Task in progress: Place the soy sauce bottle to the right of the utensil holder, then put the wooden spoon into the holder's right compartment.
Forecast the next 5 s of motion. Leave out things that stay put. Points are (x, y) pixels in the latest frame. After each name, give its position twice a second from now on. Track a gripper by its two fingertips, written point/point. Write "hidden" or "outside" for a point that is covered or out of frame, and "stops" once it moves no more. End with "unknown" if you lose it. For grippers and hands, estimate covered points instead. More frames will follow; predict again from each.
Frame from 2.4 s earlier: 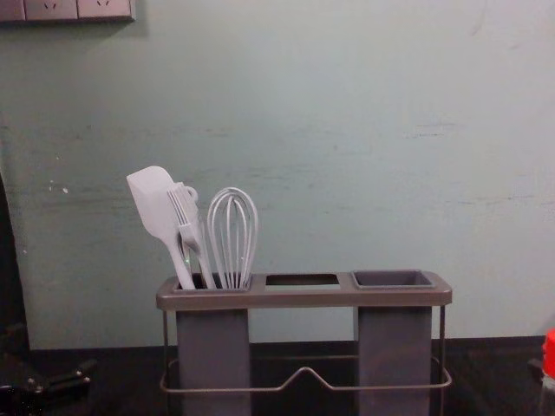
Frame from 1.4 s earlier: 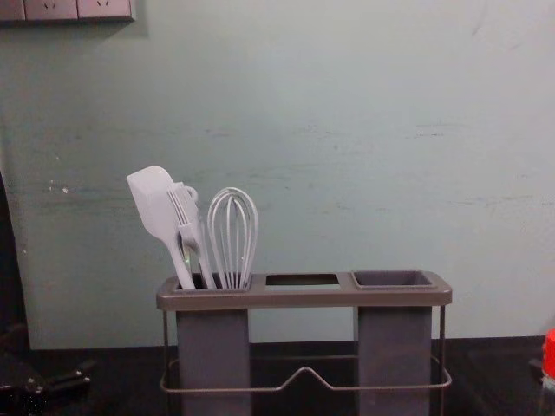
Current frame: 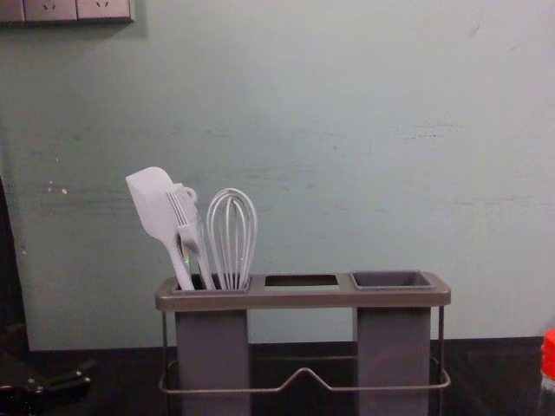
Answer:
soy sauce bottle with red cap: (551, 386) (551, 386) (551, 386) (551, 386) (552, 386) (553, 381) (542, 361) (522, 343) (508, 346) (494, 349) (490, 352)
right gripper: outside outside outside (501, 351)/(553, 329) (503, 352)/(549, 326) (521, 326)/(550, 310) (512, 284)/(540, 271) (485, 261)/(512, 251) (474, 267)/(501, 258) (462, 272)/(489, 265) (460, 248)/(507, 237)

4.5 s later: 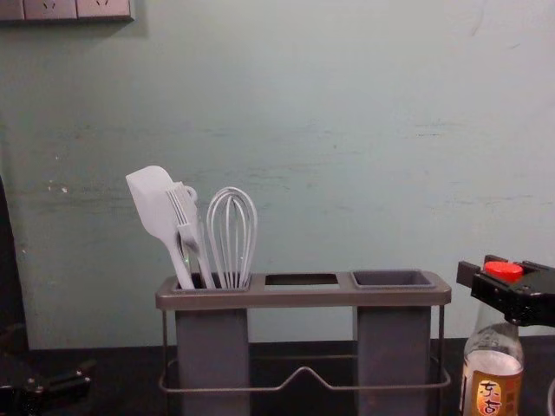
right gripper: (462, 272)/(489, 265) (460, 248)/(507, 237) (438, 217)/(503, 197) (427, 327)/(494, 318) (419, 414)/(488, 414) (422, 414)/(488, 414) outside outside outside outside outside

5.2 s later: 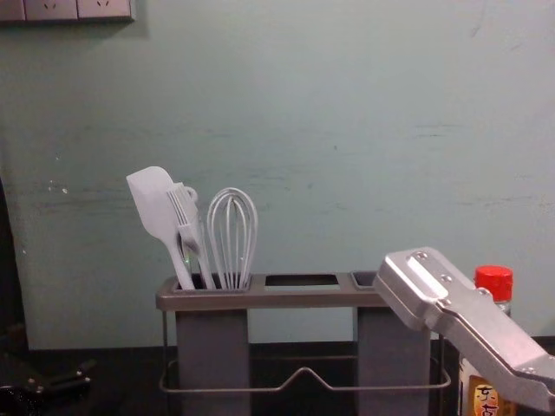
wooden spoon: hidden hidden (445, 385) (492, 285) (538, 184) (538, 183) (526, 184) (462, 198) (395, 157) (364, 146) (358, 191)
right gripper: outside outside (448, 397)/(483, 392) (468, 300)/(505, 294) (488, 203)/(526, 195) (488, 202)/(526, 194) (466, 179)/(508, 171) (368, 113)/(426, 98) (321, 83)/(383, 72) (302, 69)/(362, 66) (298, 114)/(357, 111)

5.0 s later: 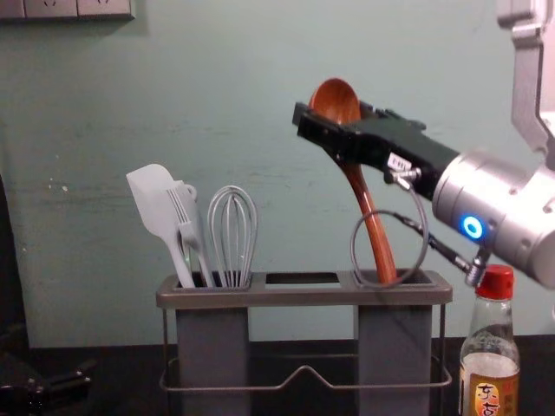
wooden spoon: (358, 191) (364, 243) (366, 271) (367, 281) (367, 286) stops
right gripper: (298, 114)/(357, 111) (312, 168)/(372, 165) (318, 189)/(380, 186) (318, 188)/(384, 184) (336, 149)/(405, 145) (419, 64)/(493, 60) (519, 122)/(553, 116) (553, 257)/(553, 249) (548, 315)/(553, 306) stops

